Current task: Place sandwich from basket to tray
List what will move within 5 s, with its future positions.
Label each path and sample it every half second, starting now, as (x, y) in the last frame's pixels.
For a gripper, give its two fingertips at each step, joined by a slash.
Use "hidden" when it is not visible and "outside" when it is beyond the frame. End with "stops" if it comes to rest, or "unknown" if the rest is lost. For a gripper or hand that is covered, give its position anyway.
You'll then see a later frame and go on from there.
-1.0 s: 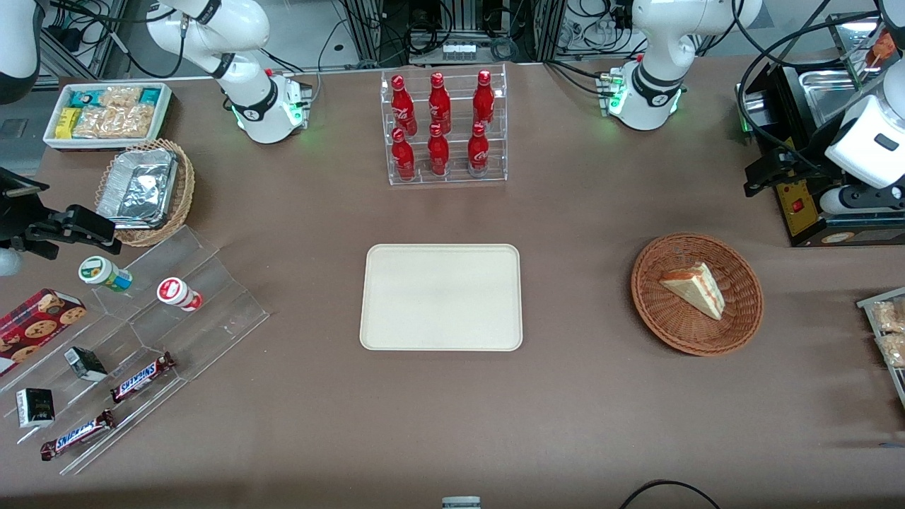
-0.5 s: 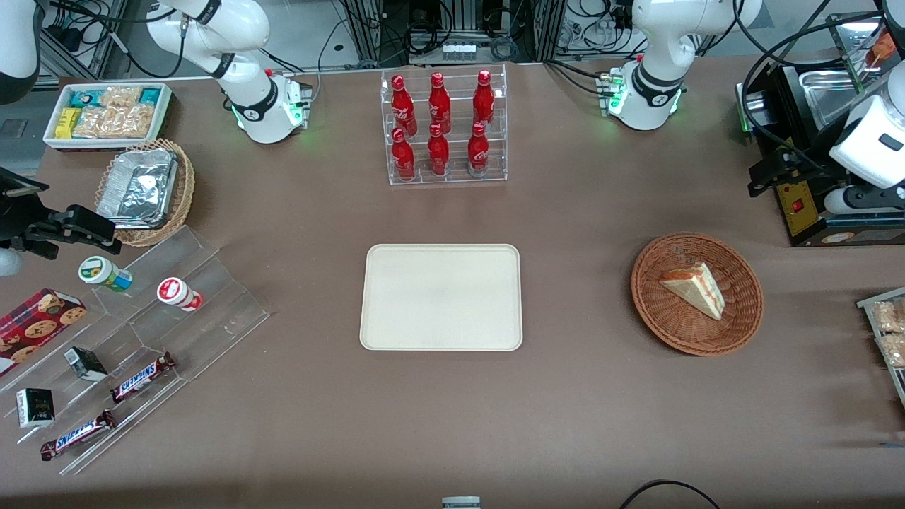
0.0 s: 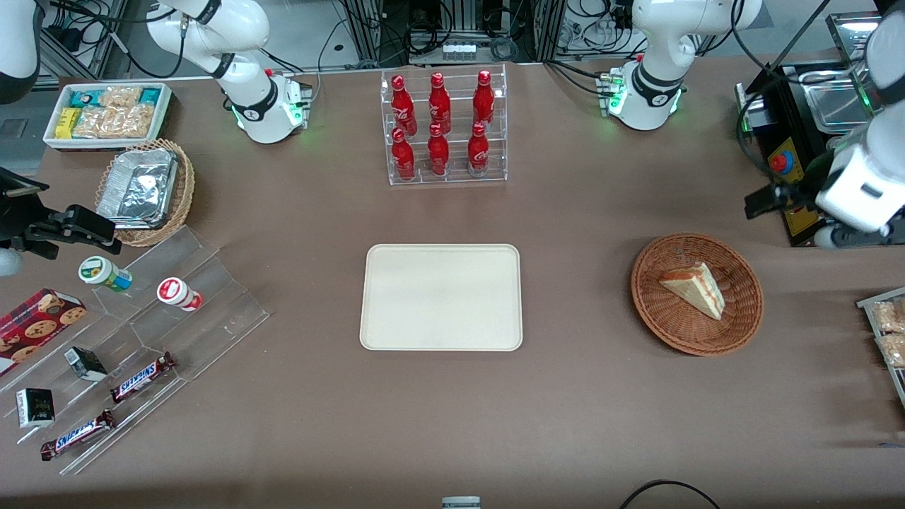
triangular sandwich: (694, 290) (694, 290) (694, 290) (694, 290) (694, 290) (651, 290) (590, 290) (525, 292) (499, 294) (488, 296) (488, 296)
gripper: (750, 215)/(805, 207) (727, 262)/(769, 242) (708, 280)/(736, 253) (697, 298)/(718, 270) (689, 297)/(703, 277) (679, 281)/(686, 274) (582, 273)/(593, 269) (509, 280)/(519, 279) (485, 286)/(496, 287) (480, 286)/(502, 289) (479, 289)/(517, 290)

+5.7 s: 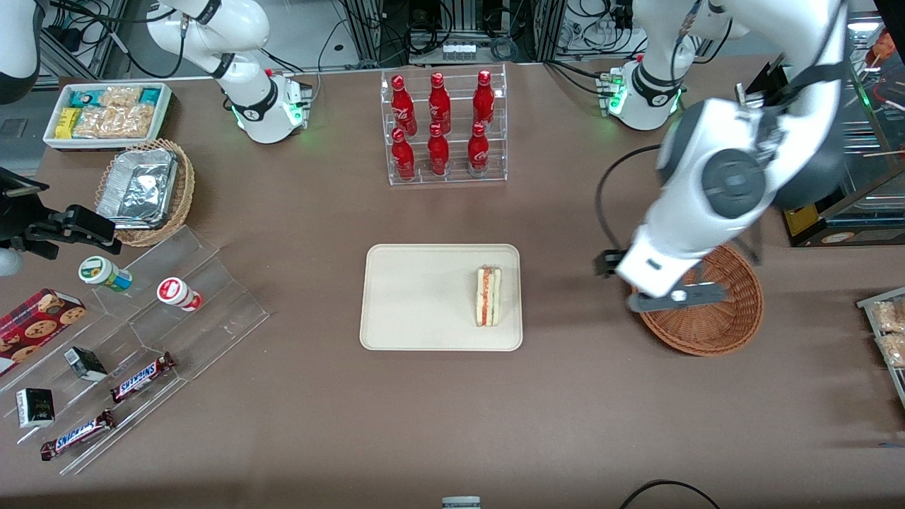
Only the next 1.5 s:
gripper: (609, 274)/(658, 267) (704, 249)/(757, 238) (754, 208)/(811, 199) (749, 203)/(806, 198)

